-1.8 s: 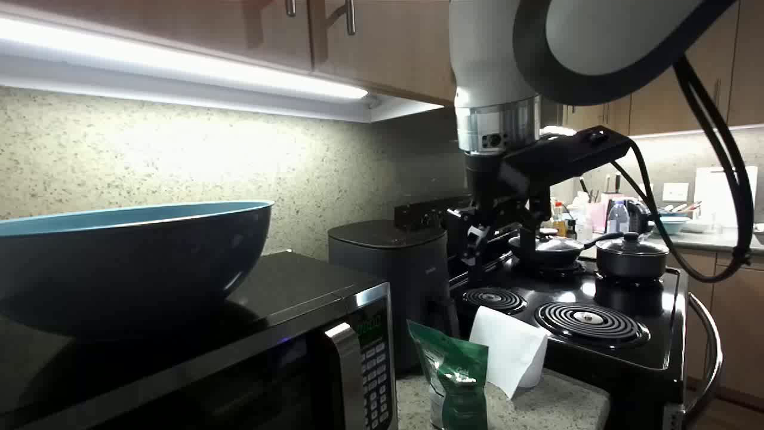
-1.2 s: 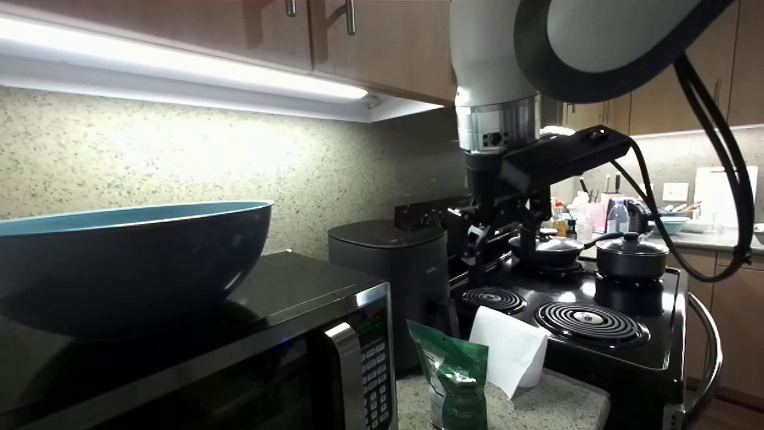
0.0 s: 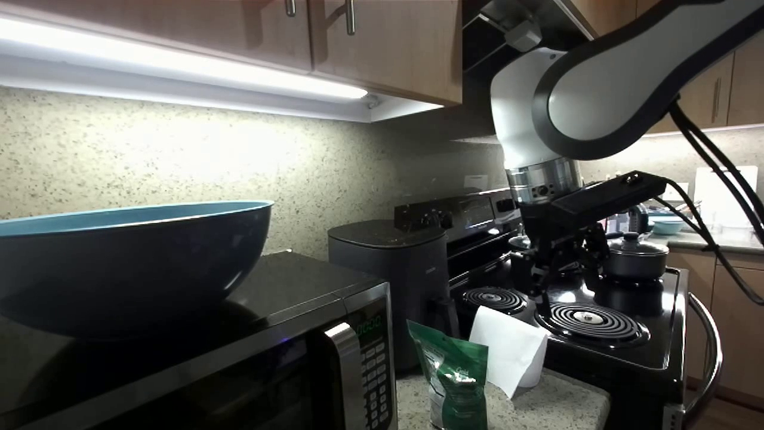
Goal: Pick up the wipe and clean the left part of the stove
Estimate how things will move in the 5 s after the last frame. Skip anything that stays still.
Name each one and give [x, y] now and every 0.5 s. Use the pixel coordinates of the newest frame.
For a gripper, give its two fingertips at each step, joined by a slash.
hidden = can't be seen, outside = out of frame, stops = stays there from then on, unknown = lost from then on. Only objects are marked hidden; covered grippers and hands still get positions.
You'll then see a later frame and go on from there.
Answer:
white paper wipe: [509, 350] [509, 350] [509, 350] [509, 350] [509, 352] [515, 352] [525, 334] [543, 317] stops
gripper: [593, 290]/[548, 313] [586, 316]/[545, 336] [573, 326]/[533, 345] [559, 326]/[521, 344] [534, 322]/[503, 338] [525, 339]/[512, 346] [524, 327]/[522, 327] [540, 298]/[537, 299] [545, 295]/[542, 296] [545, 303]/[541, 304] [539, 310]/[536, 310]

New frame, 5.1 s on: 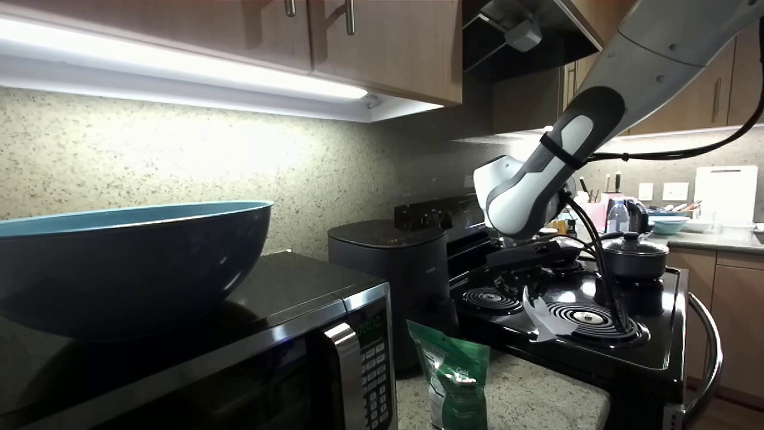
white paper wipe: [544, 318] [539, 324] [541, 317] [543, 307] [538, 306] [528, 309] [525, 314] [540, 309] [546, 295] [536, 277] [531, 275]
gripper: [535, 312]/[532, 312] [527, 328]/[524, 329] [532, 316]/[529, 316] [551, 305]/[548, 305] [515, 283]/[513, 282] [513, 294]/[511, 293] [521, 321]/[518, 320] [542, 318]/[539, 317] [550, 289]/[548, 288] [531, 252]/[529, 250] [540, 280]/[538, 278]

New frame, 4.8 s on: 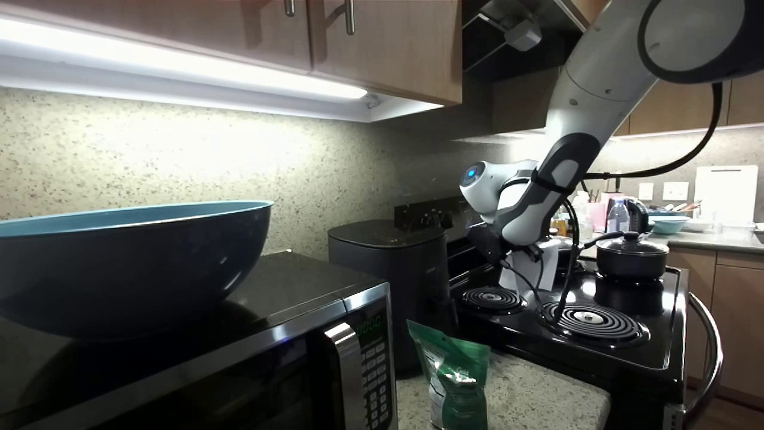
white paper wipe: [530, 266] [533, 287] [545, 295] [557, 286] [546, 284] [539, 289] [526, 283] [512, 278] [491, 278] [475, 277] [492, 280]
gripper: [537, 258]/[536, 257] [542, 305]/[540, 304] [558, 308]/[556, 307] [556, 283]/[554, 282] [548, 292]/[546, 291] [537, 300]/[535, 299] [534, 292]/[532, 291] [512, 288]/[510, 287] [500, 287]/[498, 286] [477, 287]/[475, 286] [479, 286]/[477, 285]

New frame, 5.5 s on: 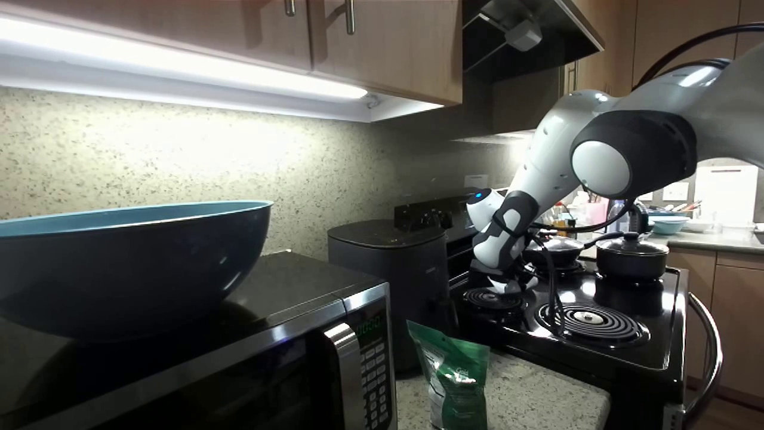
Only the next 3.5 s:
white paper wipe: [511, 283] [521, 292] [514, 301] [521, 312] [528, 324] [525, 321] [514, 309] [504, 297]
gripper: [525, 288]/[522, 288] [534, 300]/[532, 300] [529, 308]/[526, 308] [528, 321]/[525, 321] [547, 333]/[544, 333] [568, 336]/[565, 336] [535, 308]/[533, 308] [510, 287]/[505, 287]

